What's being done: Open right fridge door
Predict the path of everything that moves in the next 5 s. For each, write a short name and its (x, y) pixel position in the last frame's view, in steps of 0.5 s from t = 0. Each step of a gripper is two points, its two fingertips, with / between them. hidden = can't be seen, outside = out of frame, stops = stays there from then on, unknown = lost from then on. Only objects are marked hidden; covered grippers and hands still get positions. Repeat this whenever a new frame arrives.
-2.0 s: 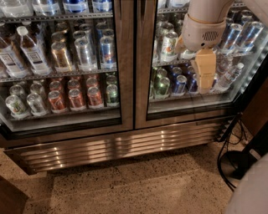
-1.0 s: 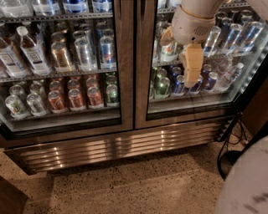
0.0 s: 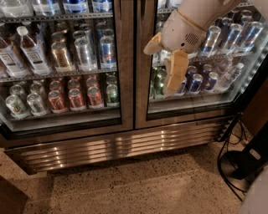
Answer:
robot gripper: (146, 51)/(167, 94) (151, 43)/(168, 87) (155, 35)/(168, 80) (159, 26)/(170, 71) (161, 15)/(175, 59) (163, 4)/(180, 46) (162, 1)/(178, 39) (159, 0)/(173, 35) (155, 0)/(169, 34) (149, 0)/(163, 35) (146, 0)/(158, 36)

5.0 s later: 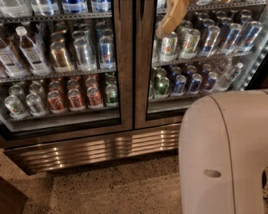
robot gripper: (146, 0)/(158, 36) (146, 0)/(159, 35) (145, 0)/(158, 37) (143, 1)/(156, 40) (142, 1)/(156, 41) (142, 1)/(156, 41) (142, 1)/(156, 41) (142, 1)/(156, 41) (142, 1)/(156, 41) (142, 2)/(146, 36) (142, 3)/(142, 27)

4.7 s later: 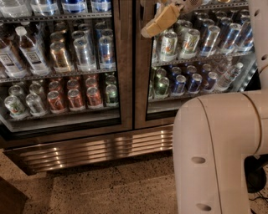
robot gripper: (142, 3)/(143, 33) (142, 3)/(142, 24) (142, 4)/(141, 20) (142, 4)/(141, 20) (142, 4)/(141, 20) (142, 4)/(141, 20) (143, 5)/(141, 20) (144, 6)/(142, 20) stops

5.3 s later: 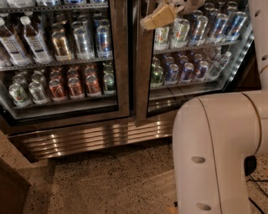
robot gripper: (145, 6)/(142, 23) (144, 1)/(151, 36) (144, 0)/(157, 41) stops

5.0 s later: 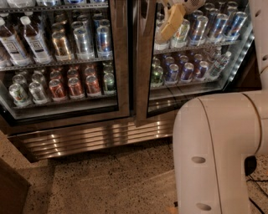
robot gripper: (144, 0)/(157, 41) (144, 0)/(157, 41) (144, 0)/(157, 41) (144, 0)/(157, 41) (144, 0)/(157, 41) (144, 3)/(154, 39) (142, 10)/(145, 34) (143, 19)/(142, 24) (143, 18)/(143, 21) stops

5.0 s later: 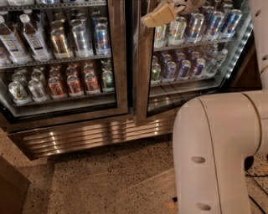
steel-framed glass fridge door: (192, 54) (192, 54) (192, 54) (192, 54) (192, 54) (192, 54) (192, 54) (192, 56) (193, 58) (194, 60) (193, 61)
robot gripper: (143, 18)/(143, 20) (143, 13)/(146, 27) (143, 1)/(154, 40) (144, 0)/(158, 41) (144, 0)/(158, 41) (143, 5)/(152, 38) (143, 10)/(146, 35) (142, 14)/(142, 27) (140, 15)/(141, 24) (138, 15)/(140, 24) (137, 13)/(144, 32)

